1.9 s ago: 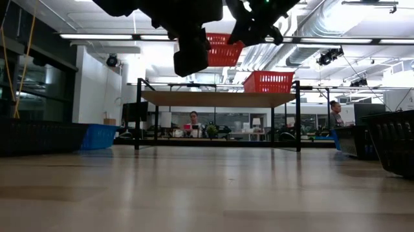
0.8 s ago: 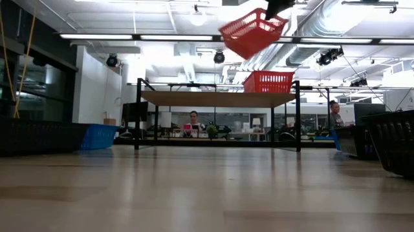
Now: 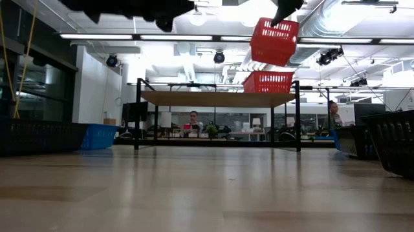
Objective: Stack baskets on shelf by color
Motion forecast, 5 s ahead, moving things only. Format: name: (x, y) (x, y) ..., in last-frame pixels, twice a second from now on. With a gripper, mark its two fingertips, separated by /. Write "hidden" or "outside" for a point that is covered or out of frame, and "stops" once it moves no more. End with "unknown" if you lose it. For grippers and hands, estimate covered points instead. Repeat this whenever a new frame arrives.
red plastic basket: (274, 42) (273, 46) (269, 59) (270, 62) (269, 69) (269, 79) stops
robot's left gripper: (193, 4)/(192, 4) (185, 4)/(185, 4) (189, 24)/(189, 24) (189, 24)/(189, 24) (189, 24)/(189, 24) (189, 24)/(189, 24) (189, 27)/(189, 27) (189, 27)/(189, 27) (190, 31)/(190, 31) stops
robot's right gripper: (271, 25)/(271, 25) (261, 34)/(261, 34) (256, 51)/(256, 51) (257, 51)/(257, 51) (258, 52)/(257, 52) (260, 52)/(258, 52) (263, 39)/(262, 44) outside/(254, 1) outside/(311, 9) outside outside

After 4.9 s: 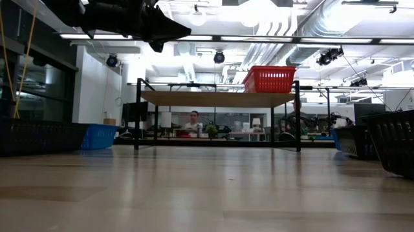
red plastic basket: hidden hidden hidden hidden hidden (286, 4) (258, 21) (252, 46) (259, 54) (265, 49) (268, 52)
robot's left gripper: (190, 31)/(190, 31) (190, 30)/(190, 30) (190, 30)/(190, 30) (190, 30)/(190, 30) (190, 30)/(190, 30) (190, 31)/(190, 31) (187, 31)/(187, 31) (184, 34)/(184, 34) (183, 37)/(183, 36) (182, 35)/(182, 34) (184, 32)/(184, 31)
robot's right gripper: outside outside outside outside outside outside (262, 15)/(262, 15) (262, 44)/(262, 44) (266, 52)/(266, 52) (271, 43)/(271, 43) (283, 53)/(283, 53)

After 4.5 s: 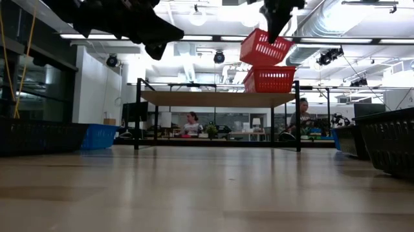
red plastic basket: (265, 49) (268, 52) (272, 55) (274, 59) (272, 67) (270, 74) stops
robot's left gripper: (182, 35)/(182, 34) (184, 32)/(184, 31) (184, 32)/(184, 32) (184, 32)/(184, 32) (184, 32)/(184, 32) (183, 34)/(183, 34) (183, 33)/(183, 33) (183, 32)/(183, 32) (184, 37)/(184, 37) (173, 30)/(173, 30) (152, 16)/(152, 16)
robot's right gripper: (271, 43)/(271, 43) (283, 53)/(283, 53) (281, 53)/(281, 53) (280, 53)/(280, 53) (278, 53)/(275, 53) (285, 48)/(283, 50) (282, 80)/(282, 80) (263, 70)/(263, 70) (256, 64)/(256, 64) (284, 54)/(284, 54) (270, 21)/(270, 21)

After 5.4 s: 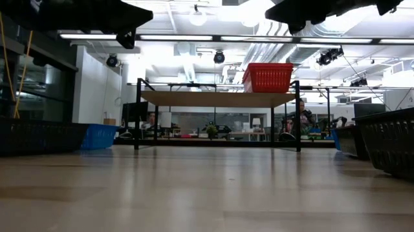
robot's right gripper: (265, 14)/(265, 14) (313, 58)/(313, 65) (341, 90)/(350, 91) (363, 120)/(372, 117) (383, 120)/(390, 116) (390, 126)/(393, 123) (365, 133)/(369, 130) (339, 132)/(343, 131) (336, 113)/(339, 114) (332, 121)/(335, 121) (338, 124)/(343, 123)

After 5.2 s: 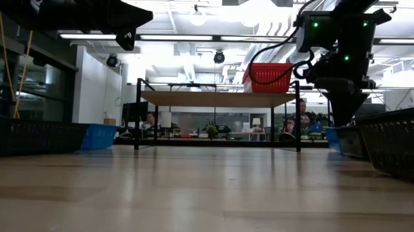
blue plastic basket: (345, 140) (345, 140) (345, 140) (345, 140) (349, 139) (340, 110) (320, 65) (280, 19) (210, 21) (224, 65) (228, 68)
robot's right gripper: (337, 127)/(343, 126) (340, 131)/(345, 129) (361, 130)/(365, 126) (364, 134)/(368, 129) (366, 139)/(367, 135) (372, 123)/(372, 123) (322, 64)/(322, 64) (281, 7)/(281, 7) (213, 9)/(213, 9) (224, 58)/(224, 58) (227, 60)/(227, 60)

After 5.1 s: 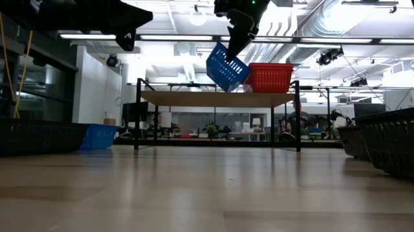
blue plastic basket: (228, 68) (225, 76) (223, 80) stops
black plastic basket: (367, 142) (367, 142) (367, 142) (367, 142) (367, 142) (367, 142) (367, 142) (367, 142) (366, 142) (361, 142) (357, 142)
robot's right gripper: (227, 61)/(227, 61) (228, 62)/(229, 62) (224, 60)/(226, 60) (259, 47)/(258, 53) outside outside outside outside outside outside outside

